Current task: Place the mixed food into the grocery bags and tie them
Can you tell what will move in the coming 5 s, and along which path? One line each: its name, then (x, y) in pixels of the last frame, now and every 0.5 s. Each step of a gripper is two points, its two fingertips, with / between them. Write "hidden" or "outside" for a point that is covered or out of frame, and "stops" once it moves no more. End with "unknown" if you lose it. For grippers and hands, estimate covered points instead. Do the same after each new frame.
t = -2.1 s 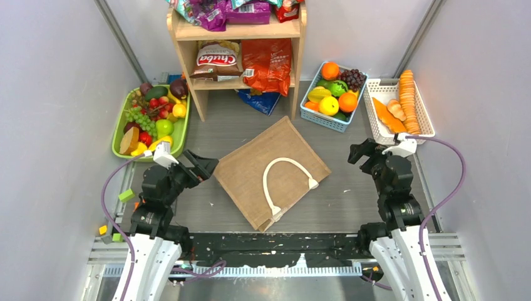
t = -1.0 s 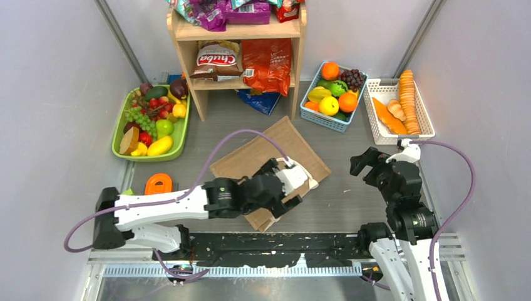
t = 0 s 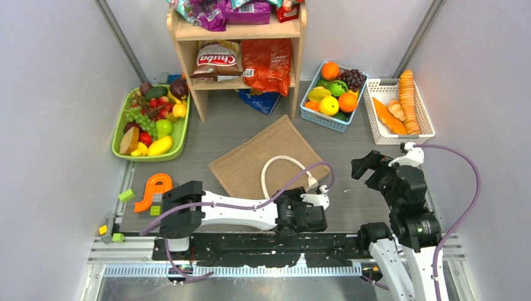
brown burlap tote bag: (270, 172) (269, 167) (264, 165) (263, 165) (265, 152) (273, 153) (281, 163) stops
clear plastic bag: hidden (275, 174) (273, 172) (272, 171) (267, 153) (271, 155) (277, 171) (280, 173) (283, 172) (273, 127) (315, 80)
robot's left gripper: (279, 190)/(282, 195) (262, 160)/(263, 161) (257, 156)/(258, 157) (255, 154)/(256, 154) (239, 132)/(240, 132) (243, 122)/(261, 135) (273, 142)/(288, 160) (282, 160)/(296, 178) (287, 172)/(288, 172) (247, 112)/(248, 113) (276, 63)/(277, 64)
robot's right gripper: (353, 160)/(376, 169) (333, 160)/(353, 165) (310, 163)/(326, 166) (305, 173)/(314, 178) (308, 149)/(310, 149) (312, 158)/(313, 158) (313, 164)/(314, 164) (315, 167)/(316, 168) stops

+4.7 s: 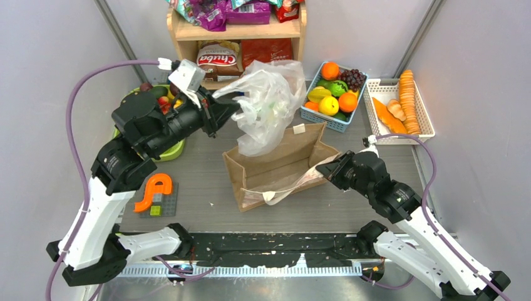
brown burlap tote bag: (280, 165) (280, 165) (280, 165) (280, 165) (280, 165) (280, 165) (280, 165) (280, 165) (280, 165) (274, 163) (250, 167)
clear plastic bag: (265, 105) (341, 67) (357, 87) (342, 98) (227, 106) (138, 120) (123, 130) (143, 114) (162, 103) (168, 107) (168, 107)
robot's left gripper: (240, 102)/(241, 103) (306, 57)/(307, 57) (334, 75)/(335, 76) (321, 77)/(322, 77) (184, 82)/(185, 81) (129, 125)/(129, 124) (131, 117)/(159, 102) (169, 131)/(196, 125) (222, 165)/(242, 164) (232, 167)/(235, 166) (198, 162)/(199, 161)
robot's right gripper: (318, 169)/(319, 170) (316, 168)/(317, 169) (316, 168)/(317, 169) (316, 168)/(317, 168) (317, 168)/(318, 169) (316, 168)/(317, 168) (316, 167)/(317, 167) (315, 167)/(316, 168) (314, 167)/(316, 168) (315, 167)/(317, 168) (309, 139)/(330, 140)

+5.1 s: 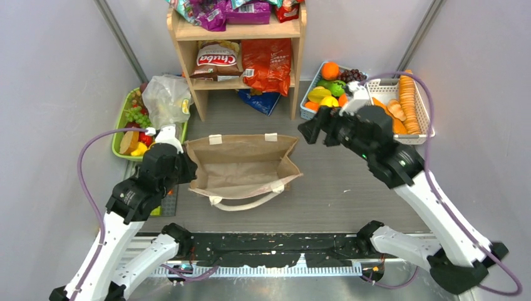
brown burlap tote bag: (242, 169) (245, 165) (245, 165) (246, 165) (246, 165) (248, 175) (243, 175) (231, 176) (226, 176) (227, 176) (220, 175)
red and cream chip bag: (266, 66) (266, 66) (266, 66) (266, 67) (269, 91) (304, 160) (310, 168) (303, 168) (300, 167) stops
robot's left gripper: (195, 165)/(196, 164) (199, 166)/(200, 166) (199, 164)/(201, 163) (198, 160)/(199, 160) (198, 160)/(200, 159) (201, 160)/(203, 160) (195, 160)/(196, 159) (179, 158)/(181, 158) (179, 158)/(180, 158) (180, 158)/(181, 158) (174, 158)/(176, 158)
robot's right gripper: (298, 127)/(320, 125) (276, 108)/(295, 108) (277, 88)/(293, 90) (278, 87)/(280, 87) (286, 71)/(287, 71) (299, 85)/(299, 85) (297, 108)/(315, 104) (307, 177)/(328, 167) (294, 186)/(311, 169) (291, 168)/(295, 164) (286, 168)/(303, 152)

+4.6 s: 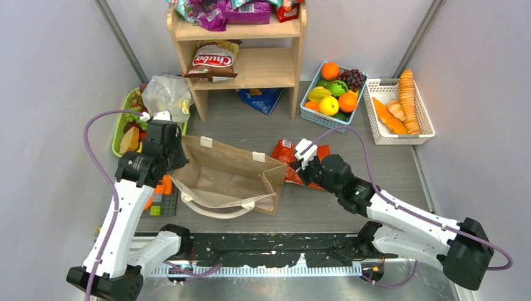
brown burlap tote bag: (227, 175) (217, 175) (209, 174) (211, 173) (221, 171) (245, 165) (244, 165) (239, 168) (236, 171) stops
red and cream chip bag: (300, 165) (298, 165) (297, 166) (299, 166) (302, 146) (293, 116) (259, 113) (244, 151) (232, 175) stops
robot's left gripper: (180, 158)/(181, 158) (163, 158)/(165, 157) (157, 159)/(158, 159) (162, 158)/(163, 157) (181, 154)/(183, 154) (200, 145)/(201, 145) (197, 145)/(198, 145) (192, 152)/(193, 152) (190, 157)/(191, 156) (189, 160)/(190, 160) (192, 161)/(193, 161)
robot's right gripper: (291, 163)/(292, 163) (287, 170)/(307, 154) (291, 187)/(310, 173) (295, 180)/(296, 178) (309, 135)/(310, 135) (300, 104)/(301, 104) (255, 90)/(256, 90) (245, 126)/(245, 126) (247, 124)/(262, 111) (228, 90)/(250, 85) (217, 71)/(238, 68)

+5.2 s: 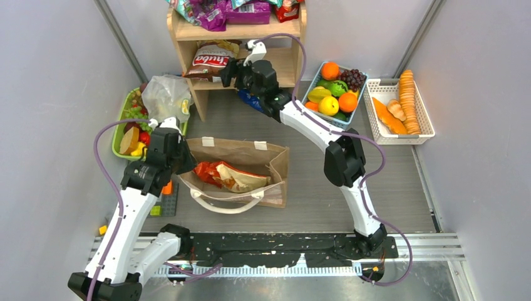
brown Chuba chip bag: (212, 62) (224, 69) (235, 76) (218, 104) (213, 144) (238, 100) (246, 62) (232, 63) (236, 61) stops
robot's right gripper: (218, 73)/(236, 70) (223, 75)/(224, 75) (241, 59)/(241, 59) (231, 84)/(231, 84) (229, 128)/(229, 128) (249, 80)/(249, 80) (253, 37)/(253, 36) (231, 58)/(231, 57) (231, 80)/(236, 72) (232, 71)/(250, 49) (247, 4)/outside

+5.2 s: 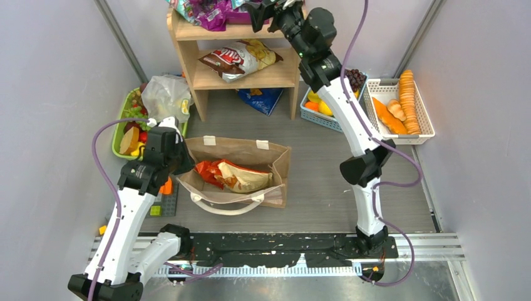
teal snack packet: (253, 2) (253, 2) (253, 2) (253, 2) (253, 2) (253, 2) (253, 2) (254, 2) (258, 1) (245, 11) (209, 107)
robot's left gripper: (192, 162)/(193, 161) (193, 161)/(194, 160) (183, 159)/(197, 156) (173, 109)/(201, 105) (215, 31)/(229, 13) (228, 17)/outside (233, 6)/outside outside outside outside (213, 112)/(214, 112)
robot's right gripper: (244, 4)/outside (246, 1)/outside (253, 1)/outside (284, 45)/(304, 32) (313, 101)/(332, 91) (316, 102)/(336, 93) (313, 102)/(333, 93) (313, 102)/(333, 93) (314, 102)/(334, 93) (313, 103)/(332, 95) (286, 128)/(302, 119)

